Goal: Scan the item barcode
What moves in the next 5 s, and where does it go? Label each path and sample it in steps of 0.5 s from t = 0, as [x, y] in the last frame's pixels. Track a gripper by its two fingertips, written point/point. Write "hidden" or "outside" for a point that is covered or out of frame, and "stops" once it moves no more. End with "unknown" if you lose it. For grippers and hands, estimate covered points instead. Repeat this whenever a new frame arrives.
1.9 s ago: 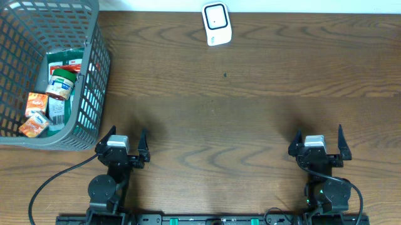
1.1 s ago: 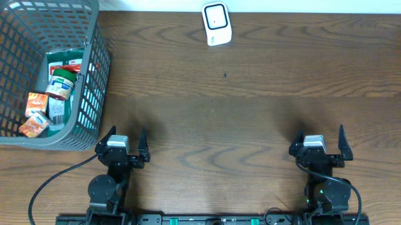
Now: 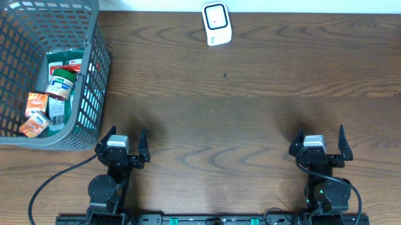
robot's left gripper: [116, 126]/[143, 128] [116, 126]/[143, 128] [116, 126]/[143, 128] [116, 126]/[143, 128] [115, 126]/[142, 128] [113, 126]/[141, 127] [111, 127]/[139, 127] [104, 128]/[133, 126] [100, 115]/[130, 113] [120, 118]/[148, 118] [115, 106]/[144, 105]

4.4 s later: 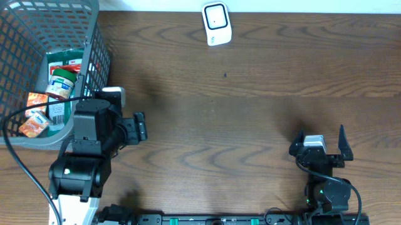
robot's left gripper: [116, 115]/[144, 115] [120, 112]/[149, 112] [79, 66]/[119, 69] [15, 46]/[60, 34] outside/[32, 41] [20, 73]/[50, 60] [35, 79]/[62, 71] [37, 79]/[61, 72] [48, 77]/[72, 72] [48, 77]/[73, 74] [47, 84]/[72, 82]

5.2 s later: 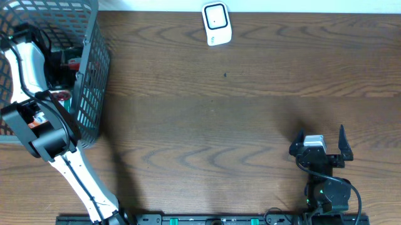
jar with green lid: [61, 86] [57, 80] hidden [59, 39] hidden hidden [206, 112] [209, 112] [212, 113] stops
robot's left gripper: [51, 92]/[74, 90] [47, 86]/[68, 84] outside/[16, 35] [95, 58]/[122, 54] [183, 98]/[205, 102] [194, 115]/[213, 119] [196, 115]/[215, 119] [195, 113]/[218, 118] [200, 108]/[223, 113] [207, 108]/[228, 111] [208, 105]/[229, 110]

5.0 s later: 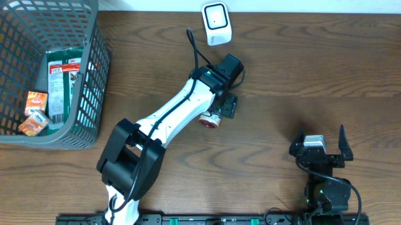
jar with green lid: [212, 113] [211, 112] [207, 111] [212, 113] [214, 112] [213, 112] [215, 112] [222, 113] stops
robot's left gripper: [208, 105]/[229, 110] [197, 101]/[218, 106] [183, 97]/[202, 99] [180, 110]/[189, 111] [192, 115]/[201, 116] [194, 112]/[204, 113] [195, 109]/[207, 110] [202, 111]/[217, 113] [206, 112]/[220, 115] stops

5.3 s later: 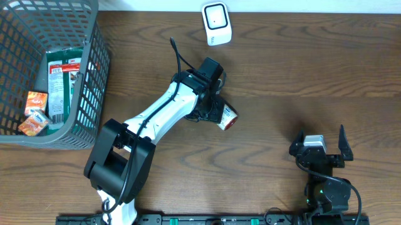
robot's left gripper: [203, 115]/[220, 118] [198, 117]/[215, 120] [195, 116]/[212, 120] [189, 117]/[206, 121] [176, 107]/[194, 110] [104, 53]/[130, 48] [1, 70]/[29, 49] [14, 73]/[37, 50] [36, 82]/[62, 66] [58, 100]/[86, 92] [72, 104]/[95, 97]

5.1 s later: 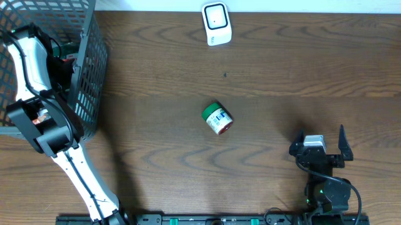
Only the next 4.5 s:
light teal packet: hidden hidden hidden [33, 47] [64, 62] [117, 87] [170, 112] [168, 126] [166, 123] [166, 122]
robot's left gripper: [73, 104]/[94, 96] [76, 105]/[95, 98] [79, 94]/[82, 93] [40, 55]/[45, 54] [32, 52]/[37, 50] [130, 86]/[135, 85] [168, 113]/[172, 113] [166, 127]/[170, 126] [159, 119]/[180, 116] [168, 112]/[169, 112]

